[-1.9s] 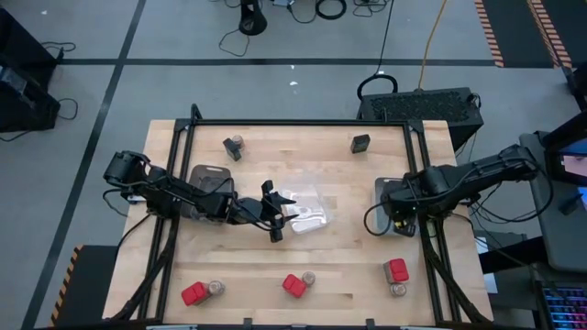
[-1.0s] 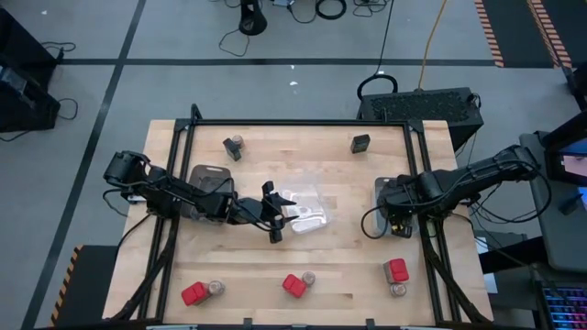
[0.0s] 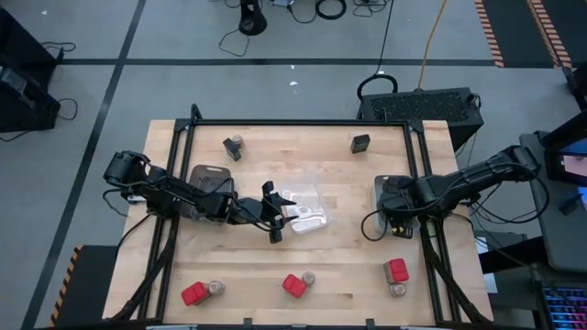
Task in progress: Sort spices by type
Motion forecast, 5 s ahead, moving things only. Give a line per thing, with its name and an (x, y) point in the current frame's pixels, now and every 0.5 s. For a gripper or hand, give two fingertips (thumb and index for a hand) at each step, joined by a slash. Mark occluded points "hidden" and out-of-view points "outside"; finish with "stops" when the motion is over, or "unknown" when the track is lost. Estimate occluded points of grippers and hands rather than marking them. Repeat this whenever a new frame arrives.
robot's left gripper: (297, 204)/(299, 216) (297, 204)/(299, 216) (297, 208)/(299, 221) (284, 197)/(287, 209) (272, 193)/(276, 204) (276, 186)/(281, 197) (277, 183)/(282, 194) (276, 184)/(280, 195) (266, 180)/(270, 192) (261, 172)/(265, 184) (260, 172)/(264, 184)
robot's right gripper: (397, 217)/(398, 208) (396, 217)/(398, 206) (357, 211)/(359, 200) (341, 205)/(341, 203) (336, 205)/(336, 205) (330, 213)/(330, 213) (325, 222)/(325, 222) (334, 215)/(334, 215) (338, 168)/(338, 168) (351, 142)/(352, 131) (363, 147)/(362, 136)

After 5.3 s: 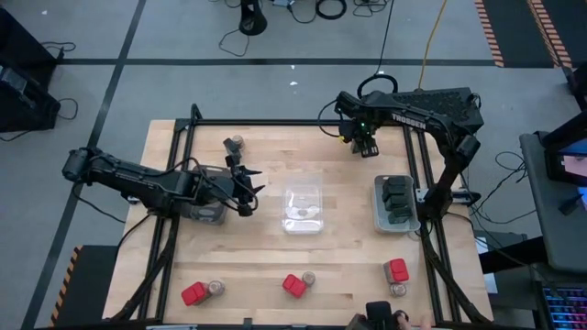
robot's left gripper: (262, 172)/(265, 185) (262, 175)/(265, 188) (262, 175)/(265, 188) (262, 175)/(265, 188) (262, 175)/(265, 188) (262, 175)/(265, 188) (264, 179)/(266, 193) (266, 180)/(269, 193) (269, 183)/(271, 196) stops
robot's right gripper: (363, 144)/(361, 133) (361, 142)/(360, 132) (360, 146)/(358, 136) (361, 146)/(359, 136) (365, 142)/(364, 137) (361, 142)/(361, 137) (364, 161)/(364, 155) (396, 199)/(397, 192) (405, 215)/(405, 208) (409, 218)/(409, 212) (413, 218)/(413, 211)

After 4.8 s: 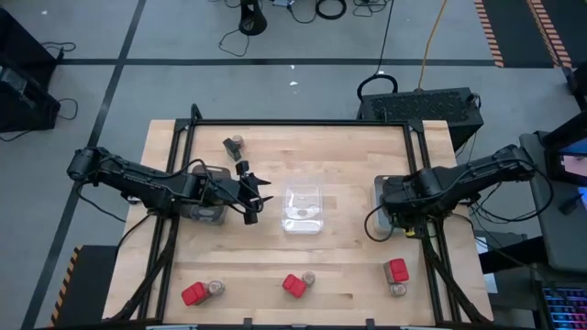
hand on the left: outside outside outside outside outside outside outside outside outside (227, 328)/(195, 317) (239, 327)/(202, 313)
robot's left gripper: (271, 183)/(274, 196) (272, 183)/(274, 196) (272, 183)/(274, 196) (272, 183)/(274, 196) (272, 183)/(274, 196) (271, 183)/(273, 196) (253, 170)/(257, 182) (234, 127)/(238, 140) (228, 132)/(226, 142) (225, 135)/(221, 144) (228, 134)/(220, 146)
robot's right gripper: (411, 218)/(411, 212) (412, 219)/(411, 213) (409, 221)/(409, 215) (408, 223)/(409, 214) (409, 224)/(409, 214) (402, 221)/(402, 210) (337, 204)/(338, 192) (329, 206)/(329, 195) (334, 207)/(334, 196) (333, 197)/(334, 186) (334, 190)/(334, 179)

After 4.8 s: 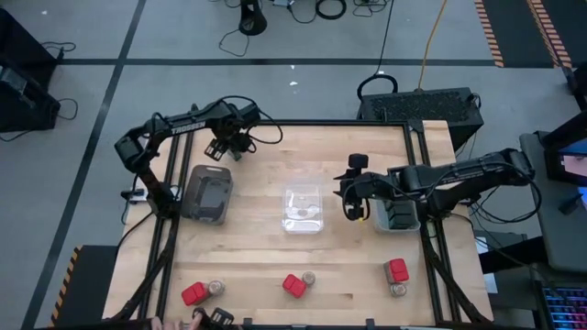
dark green spice tin: (232, 148) (232, 148) (232, 148) (232, 148) (232, 148) (233, 148) (247, 147) (291, 153) (334, 179) (345, 204) (338, 211)
robot's left gripper: (228, 135)/(221, 145) (235, 134)/(226, 148) (236, 138)/(227, 152) (236, 141)/(228, 153) (235, 143)/(228, 155) (233, 143)/(227, 152) (237, 145)/(233, 152) (293, 142)/(290, 150) (334, 170)/(330, 178) (342, 195)/(336, 203) (334, 199)/(327, 205)
robot's right gripper: (333, 190)/(334, 180) (334, 190)/(334, 179) (334, 190)/(334, 179) (334, 190)/(334, 179) (334, 190)/(334, 179) (333, 189)/(333, 179) (333, 189)/(333, 179) (347, 184)/(348, 173) (359, 177)/(362, 167) stops

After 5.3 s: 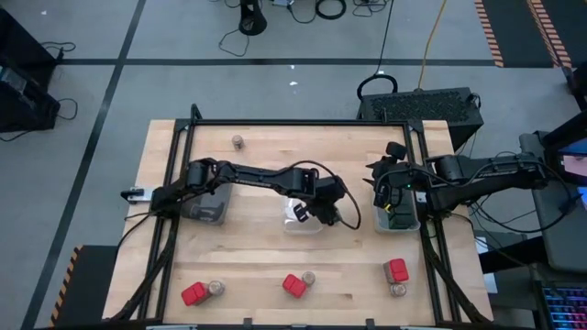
dark green spice tin: (334, 212) (336, 209) (336, 206) (336, 204) (336, 204) (336, 204) (336, 204) (336, 204) (336, 204) (339, 201) (343, 197)
robot's left gripper: (334, 202)/(326, 207) (336, 201)/(328, 205) (339, 199)/(327, 206) (335, 180)/(325, 190) (286, 176)/(283, 190) (269, 171)/(268, 188) stops
robot's right gripper: (362, 178)/(366, 168) (362, 178)/(365, 168) (362, 178)/(365, 168) (362, 178)/(365, 168) (350, 182)/(354, 172) (332, 195)/(335, 186) (334, 202)/(340, 192) (334, 205)/(341, 194) (334, 203)/(338, 196) (337, 202)/(340, 198) (347, 193)/(351, 188)

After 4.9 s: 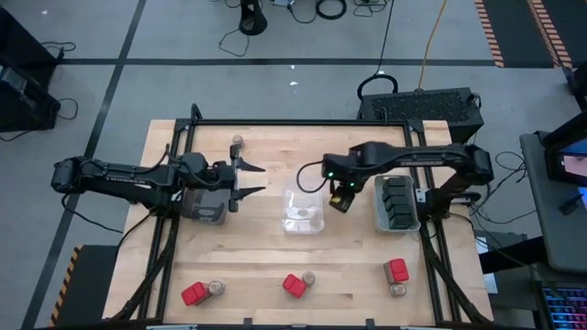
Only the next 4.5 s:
dark green spice tin: (343, 197) hidden hidden (387, 187) stops
robot's right gripper: (343, 196)/(346, 191) (378, 178)/(384, 175) (384, 181)/(390, 179) (380, 181)/(386, 180) (382, 182)/(388, 181) (385, 178)/(391, 177) (382, 178)/(388, 178) (385, 184)/(391, 183) (383, 187)/(389, 186) (380, 186)/(389, 185)

